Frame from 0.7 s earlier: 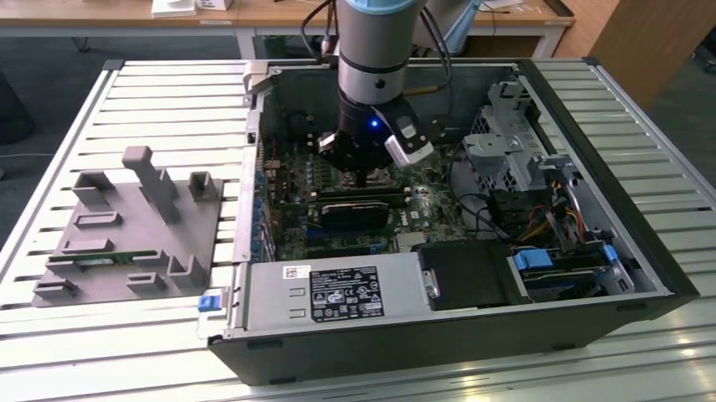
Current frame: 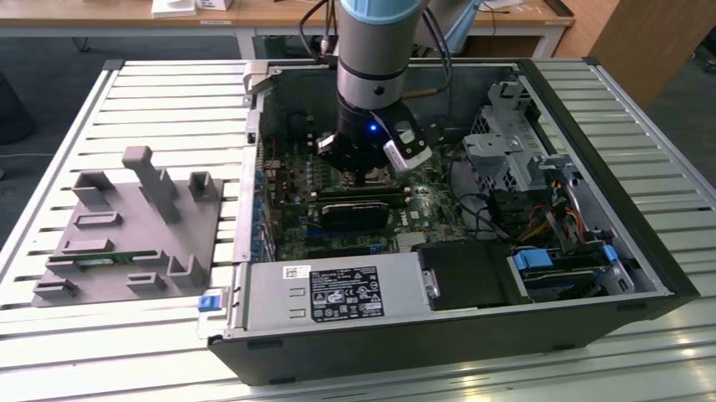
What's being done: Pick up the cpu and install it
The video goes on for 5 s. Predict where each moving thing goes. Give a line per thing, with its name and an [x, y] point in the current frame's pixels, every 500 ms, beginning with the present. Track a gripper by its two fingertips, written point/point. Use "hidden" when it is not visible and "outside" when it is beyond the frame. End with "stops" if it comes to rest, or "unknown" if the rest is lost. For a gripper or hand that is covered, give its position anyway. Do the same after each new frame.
gripper: [363, 201]/[362, 201] [359, 205]/[359, 205] [353, 205]/[353, 205] [352, 205]/[351, 205] [351, 206]/[351, 206] [350, 204]/[349, 204] [348, 203]/[348, 203] stops

